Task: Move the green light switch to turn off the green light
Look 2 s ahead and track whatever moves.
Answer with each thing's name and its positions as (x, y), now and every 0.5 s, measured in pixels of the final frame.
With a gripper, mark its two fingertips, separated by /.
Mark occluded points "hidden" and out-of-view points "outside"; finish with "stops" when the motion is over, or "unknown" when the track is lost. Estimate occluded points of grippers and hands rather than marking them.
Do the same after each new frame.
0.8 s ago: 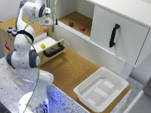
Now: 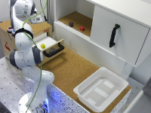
gripper: (28, 24)/(22, 25) (20, 27)/(19, 27) (17, 31)/(17, 31) (19, 30)/(19, 30) (20, 31)/(20, 31)

